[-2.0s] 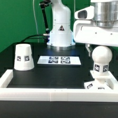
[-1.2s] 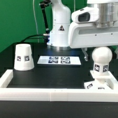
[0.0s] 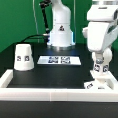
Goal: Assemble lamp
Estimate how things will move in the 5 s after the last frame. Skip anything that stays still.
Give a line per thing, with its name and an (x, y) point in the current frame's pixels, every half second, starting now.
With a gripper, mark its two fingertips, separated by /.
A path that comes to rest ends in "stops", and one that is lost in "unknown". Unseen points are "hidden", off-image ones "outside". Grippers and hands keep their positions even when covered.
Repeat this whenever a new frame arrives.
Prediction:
white lamp bulb: (102, 60) (102, 60) (102, 60) (102, 60) (102, 60) (102, 60) (102, 60) (102, 60) (101, 59) (99, 59) (99, 59)
white lamp base: (99, 83) (99, 83) (99, 83) (99, 83) (99, 83) (99, 83) (99, 83) (99, 83) (98, 83) (97, 83) (97, 83)
gripper: (101, 62)/(106, 56) (103, 63)/(103, 57) (102, 62)/(103, 57) (99, 61)/(107, 58) (95, 60)/(110, 59) (94, 59)/(112, 60) (92, 59)/(111, 61) (94, 58)/(110, 62) (97, 57)/(107, 63) (99, 57)/(108, 63) (101, 47)/(113, 53)

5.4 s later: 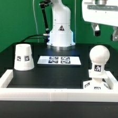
white lamp bulb: (99, 59) (90, 59) (80, 59) (79, 59) stops
white lamp base: (97, 83) (87, 83) (79, 83) (77, 83) stops
gripper: (99, 37)/(114, 41) (85, 42)/(99, 45) (82, 45)/(97, 48) (80, 44)/(97, 48) (63, 47)/(81, 49) (63, 47)/(81, 49) (43, 45)/(60, 46) (34, 45)/(51, 46) (27, 43)/(43, 43) (26, 43)/(41, 44) (24, 45)/(39, 46)

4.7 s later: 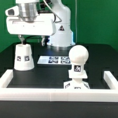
white lamp shade: (24, 58) (24, 58) (23, 58) (23, 58) (23, 57) (24, 57) (32, 51) (41, 42) (47, 37) (53, 32) (61, 30)
gripper: (25, 44)/(40, 45) (24, 45)/(39, 46) (24, 52)/(38, 54) (24, 53)/(38, 54) (28, 53)/(34, 54) (30, 53)/(31, 54) (37, 48)/(38, 48) (50, 36)/(51, 36) (51, 35)/(52, 35) (62, 26)/(64, 26) (71, 23)/(72, 23)

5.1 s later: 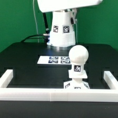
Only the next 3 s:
white lamp shade: (63, 29) (68, 29) (77, 36) (78, 45) (77, 54) (70, 57) (65, 59)
white lamp base: (77, 83) (77, 83) (77, 83) (76, 82) (75, 81) (68, 80) (65, 79)
gripper: (71, 24)/(72, 23) (79, 23)/(80, 23) (91, 31)/(92, 31) (93, 43)/(94, 43) (89, 48)/(90, 48) (74, 44)/(95, 44) (75, 26)/(97, 26)

